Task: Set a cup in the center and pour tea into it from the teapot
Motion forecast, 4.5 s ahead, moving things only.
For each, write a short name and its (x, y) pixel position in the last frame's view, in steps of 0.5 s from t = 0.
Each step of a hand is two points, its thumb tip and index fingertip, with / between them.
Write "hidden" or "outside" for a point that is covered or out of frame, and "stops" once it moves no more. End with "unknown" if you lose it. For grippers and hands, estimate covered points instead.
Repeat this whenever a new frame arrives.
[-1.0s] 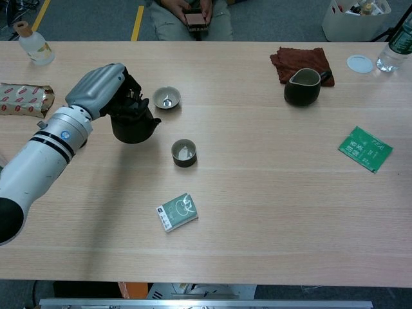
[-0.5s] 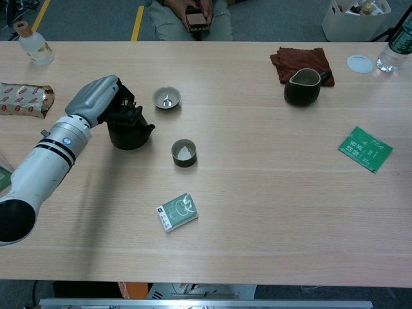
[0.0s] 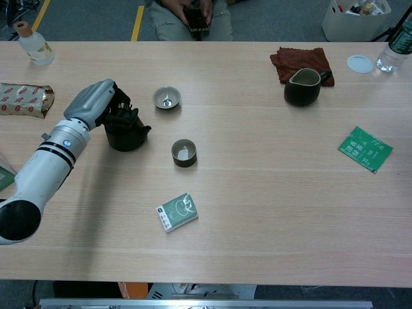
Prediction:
five-fingered robot hand: (136, 110)/(127, 113) (135, 113)/(126, 115) (133, 114)/(125, 115) (133, 112)/(126, 113) (133, 108)/(129, 105) (130, 105)/(130, 94) (115, 100)/(118, 77) (66, 103)/(72, 65) (28, 116)/(36, 70) (12, 125)/(19, 77)

